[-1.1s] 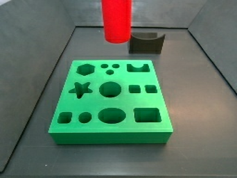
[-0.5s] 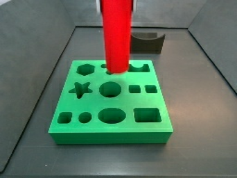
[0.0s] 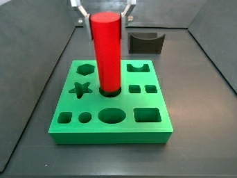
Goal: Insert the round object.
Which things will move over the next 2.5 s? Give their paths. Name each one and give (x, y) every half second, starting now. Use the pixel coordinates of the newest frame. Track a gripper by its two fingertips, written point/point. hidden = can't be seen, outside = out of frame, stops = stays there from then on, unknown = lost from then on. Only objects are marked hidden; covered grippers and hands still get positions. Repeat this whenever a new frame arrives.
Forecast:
red cylinder: (108, 52) (109, 56) (113, 58) (109, 58) (106, 64) (104, 74)
green shape-sorting block: (111, 100) (111, 100) (111, 100) (111, 100) (108, 100) (106, 100)
robot gripper: (91, 40)/(122, 38) (93, 44)/(124, 42) (96, 46)/(128, 46) (92, 47)/(124, 45) (90, 53)/(121, 52) (89, 64)/(118, 63)

